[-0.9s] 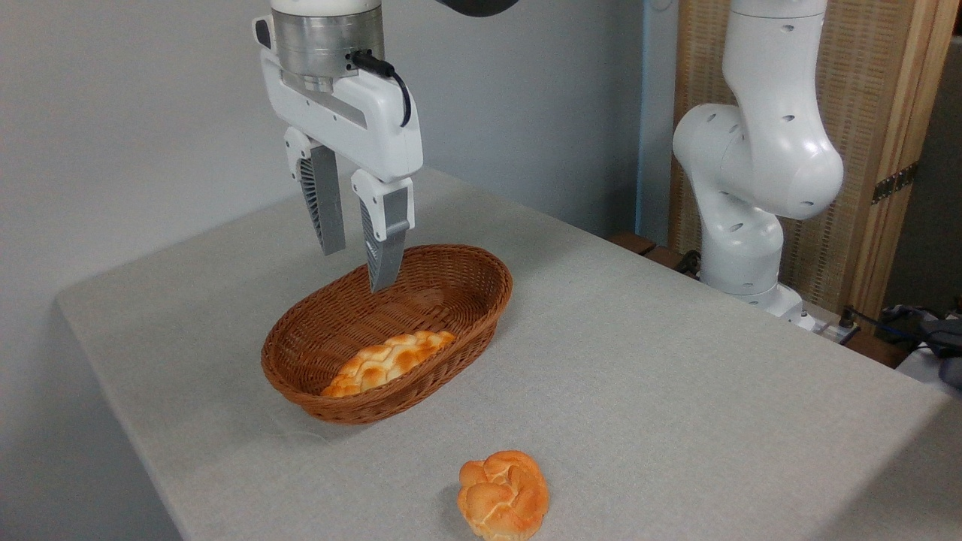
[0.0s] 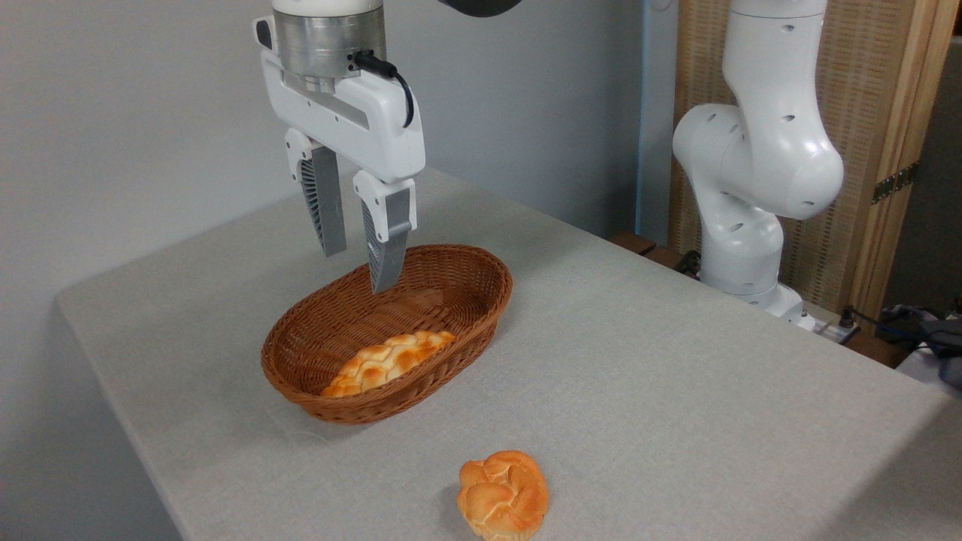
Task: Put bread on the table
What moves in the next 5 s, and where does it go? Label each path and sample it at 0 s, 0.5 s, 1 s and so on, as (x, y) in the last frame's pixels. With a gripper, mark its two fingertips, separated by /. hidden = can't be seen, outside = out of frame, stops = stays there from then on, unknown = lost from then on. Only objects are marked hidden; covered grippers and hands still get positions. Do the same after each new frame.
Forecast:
long braided bread loaf: (389, 367) (389, 367) (389, 367) (389, 367) (389, 367) (389, 367) (389, 366) (385, 360) (371, 336) (378, 341) (428, 394)
robot gripper: (334, 252)/(382, 290) (347, 274)/(389, 309) (360, 295)/(396, 328) (369, 318)/(399, 350) (370, 338)/(399, 371) (372, 346)/(400, 377) (375, 350)/(398, 375) (374, 348)/(392, 367) (360, 322)/(377, 341) (365, 322)/(389, 345) (410, 365)/(448, 395)

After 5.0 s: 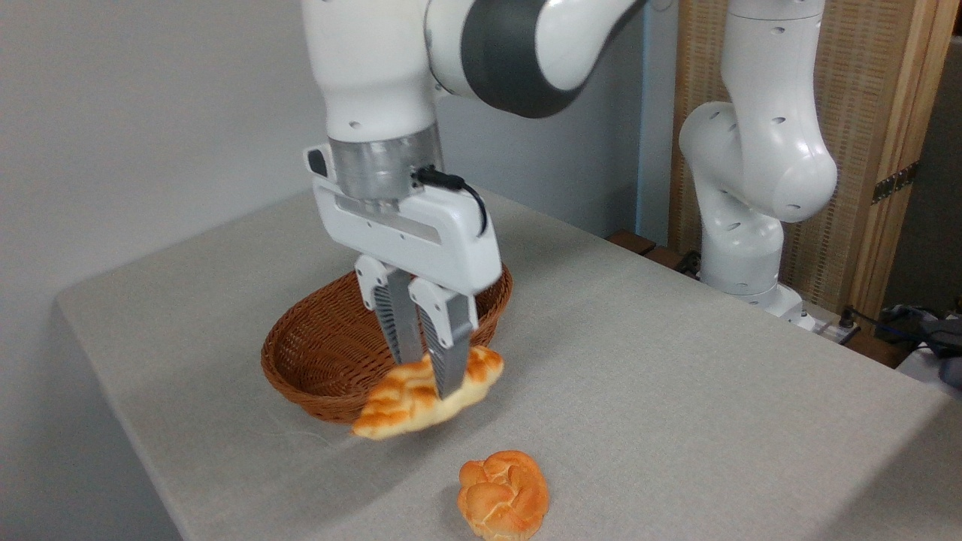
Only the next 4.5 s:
long braided bread loaf: (428, 394) (461, 428) (461, 428) (405, 433) stops
robot gripper: (410, 365)/(448, 395) (440, 400)/(486, 434) (437, 397)/(489, 437) (424, 395)/(486, 435) (388, 369)/(446, 410) (375, 358)/(431, 401) (362, 347)/(416, 393) stops

